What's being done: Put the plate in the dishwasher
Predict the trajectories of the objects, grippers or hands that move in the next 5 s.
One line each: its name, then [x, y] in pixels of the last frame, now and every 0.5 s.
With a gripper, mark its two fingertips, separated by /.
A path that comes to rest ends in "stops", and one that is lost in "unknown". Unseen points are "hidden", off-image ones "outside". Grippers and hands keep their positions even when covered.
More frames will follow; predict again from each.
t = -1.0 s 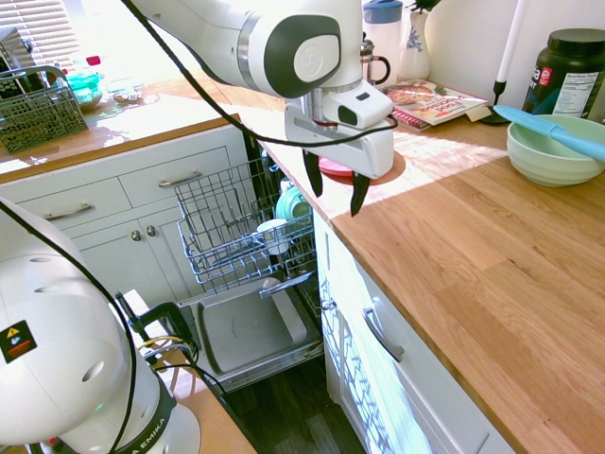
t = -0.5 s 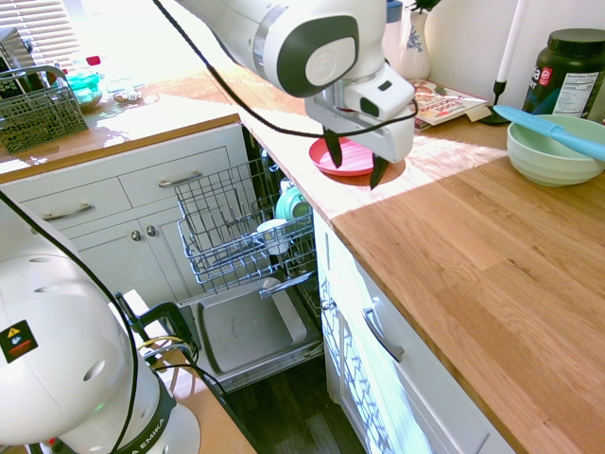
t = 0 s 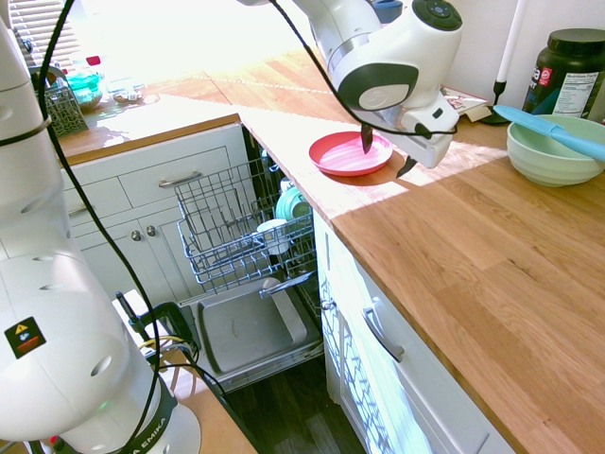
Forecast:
red plastic plate: [351, 154] [351, 154] [351, 154] [344, 152] [337, 151] [332, 129] [256, 111] [215, 170] [238, 173] [242, 188] [245, 195]
robot gripper: [366, 154]/[396, 178] [358, 152]/[388, 174] [360, 157]/[380, 172] [364, 162]/[372, 171] [366, 158]/[369, 163] [364, 123]/[368, 127] [278, 87]/[283, 91] [219, 143]/[225, 141] [232, 147]/[239, 143] [237, 162]/[243, 160] [240, 172]/[250, 167]

